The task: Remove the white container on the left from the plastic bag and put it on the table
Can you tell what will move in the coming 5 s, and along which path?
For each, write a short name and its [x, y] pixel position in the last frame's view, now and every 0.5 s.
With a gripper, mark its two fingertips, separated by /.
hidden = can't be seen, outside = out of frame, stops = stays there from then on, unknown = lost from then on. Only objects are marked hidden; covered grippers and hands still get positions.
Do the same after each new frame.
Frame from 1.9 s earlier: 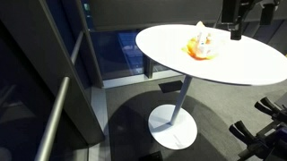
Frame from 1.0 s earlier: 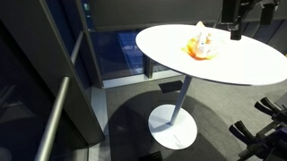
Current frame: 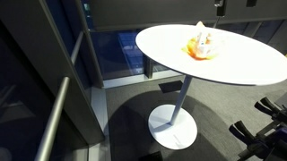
gripper: [254, 4]/[226, 13] [247, 5]/[220, 9] [245, 8]/[218, 8] [248, 9]/[221, 9] [247, 10]/[221, 10] [246, 11]/[220, 11] [231, 18]/[208, 16] [218, 25]/[199, 23] [214, 30]/[195, 27] [213, 34]/[194, 32] [206, 37]/[196, 35]

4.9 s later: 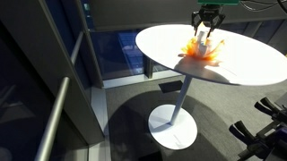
white container: [199, 43] [198, 41] [200, 31] [208, 23] [216, 14] [224, 13] [228, 19] [230, 26] [228, 34] [226, 37] [225, 38]
gripper: [208, 36]/[195, 35] [203, 33]/[197, 33] [205, 24]/[199, 23] [213, 12]/[207, 10] [225, 3]/[219, 2] [234, 5]/[228, 3] [239, 12]/[233, 11] [238, 21]/[233, 20] [235, 28]/[230, 27] [232, 33]/[227, 31] [234, 28]/[221, 24]

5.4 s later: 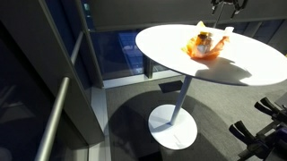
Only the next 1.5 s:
gripper: [231, 19]/[214, 15] [235, 8]/[214, 8] outside/[217, 2] outside

